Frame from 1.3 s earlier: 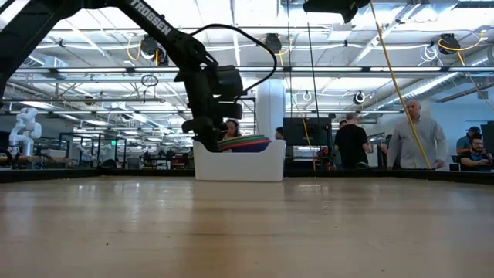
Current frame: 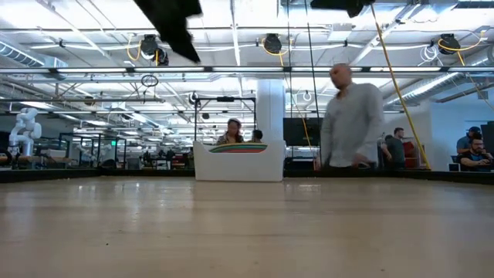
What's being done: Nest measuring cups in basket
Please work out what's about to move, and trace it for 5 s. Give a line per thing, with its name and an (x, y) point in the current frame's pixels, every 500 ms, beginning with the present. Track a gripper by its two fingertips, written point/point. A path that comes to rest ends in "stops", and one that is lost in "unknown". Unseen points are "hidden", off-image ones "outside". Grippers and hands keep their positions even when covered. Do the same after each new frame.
robot's left gripper: (203, 73)/(201, 69) outside (130, 26)/(130, 26) (115, 36)/(115, 36) (127, 64)/(126, 64) (130, 71)/(129, 71) stops
robot's right gripper: (310, 4)/(310, 4) outside (380, 18)/(380, 18) (389, 20)/(389, 20) (383, 46)/(383, 46) (382, 52)/(382, 52) stops

